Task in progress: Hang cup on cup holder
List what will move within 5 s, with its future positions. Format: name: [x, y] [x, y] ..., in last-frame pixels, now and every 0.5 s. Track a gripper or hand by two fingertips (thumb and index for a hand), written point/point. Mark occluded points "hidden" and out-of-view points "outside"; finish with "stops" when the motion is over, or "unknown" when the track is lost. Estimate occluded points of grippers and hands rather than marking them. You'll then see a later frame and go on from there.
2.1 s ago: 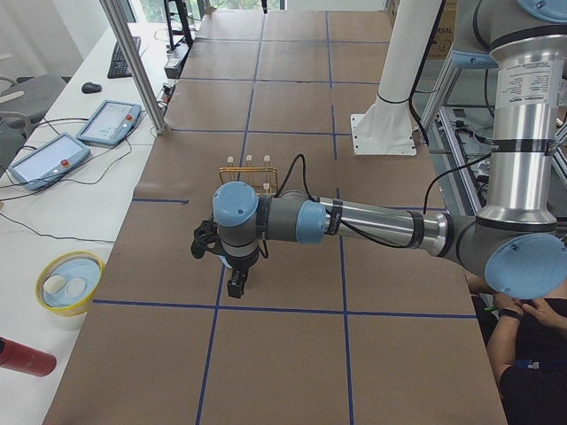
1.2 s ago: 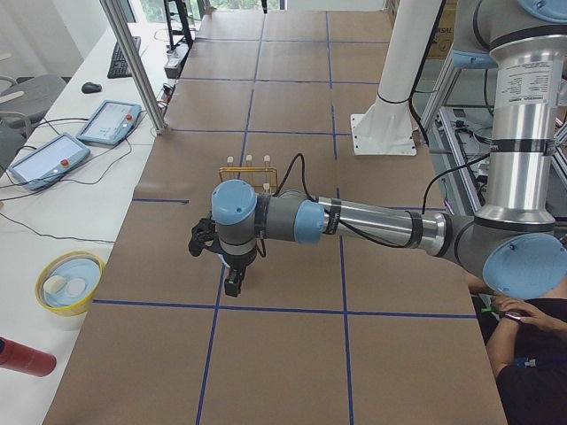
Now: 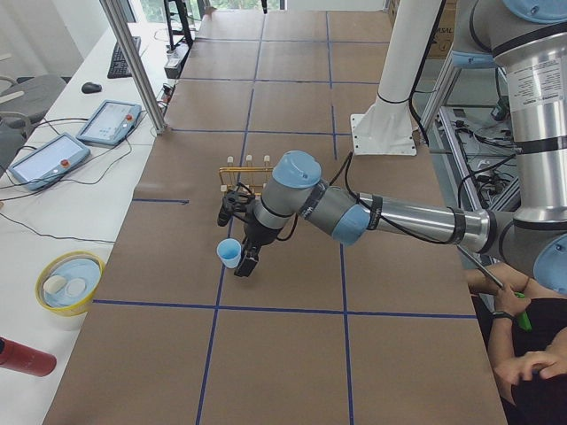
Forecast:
human hand on the right: [541, 375]/[524, 374] [539, 331]/[525, 329] [530, 310]/[520, 307] [517, 304]/[510, 298] [510, 300]/[504, 293] stops
robot's left gripper: [238, 274]/[246, 246] [249, 264]/[254, 238] [257, 254]/[259, 228] [261, 251]/[259, 226] [258, 262]/[253, 237] [254, 259]/[250, 235] [251, 257]/[247, 235] [244, 260]/[240, 238] [239, 259]/[235, 238] [239, 264]/[235, 243] [237, 269]/[233, 248]

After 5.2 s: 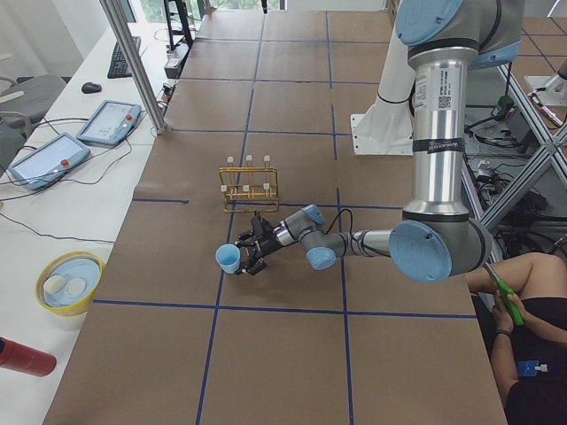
light blue cup: [229, 259] [229, 259] [221, 252] [213, 246] [207, 236] [217, 212] [230, 197] [243, 190] [251, 181] [252, 177] [256, 176]
robot's left gripper: [235, 272]/[231, 252] [230, 272]/[225, 251] [229, 276]/[224, 256] [220, 274]/[216, 258] [204, 247]/[201, 229] [215, 216]/[213, 195] [230, 199]/[225, 179] [246, 188]/[238, 174] [251, 178]/[240, 173] [253, 171]/[240, 171] [255, 168]/[243, 174]

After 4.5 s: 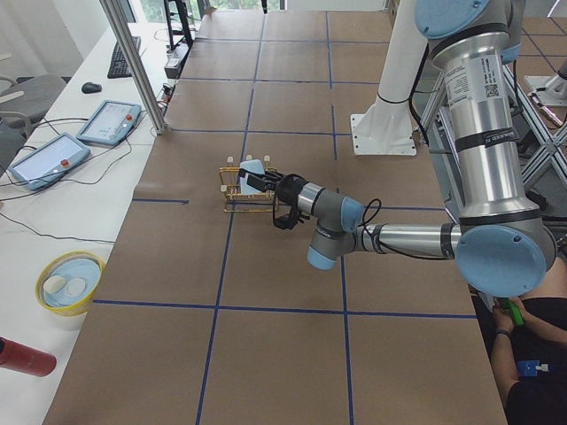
light blue cup: [252, 177] [257, 175] [261, 174] [264, 172] [266, 171] [267, 171] [266, 173] [265, 174] [263, 176] [264, 183] [265, 191]
robot's left gripper: [253, 170]/[240, 171] [255, 168]/[243, 174] [260, 165]/[251, 175] [262, 163]/[255, 175] [263, 160]/[257, 173] [263, 161]/[258, 174] [263, 163]/[257, 176] [262, 166]/[257, 178] stops

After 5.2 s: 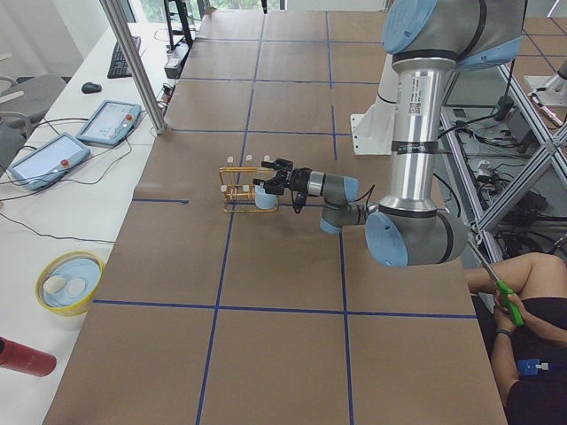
robot's left gripper: [261, 164]/[253, 180] [255, 155]/[245, 167] [250, 156]/[236, 158] [245, 180]/[228, 167] [235, 210]/[220, 186] [230, 239]/[218, 211] [226, 267]/[221, 236] [235, 287]/[237, 257] [252, 307]/[260, 276] [265, 318]/[271, 286] [264, 314]/[271, 283]

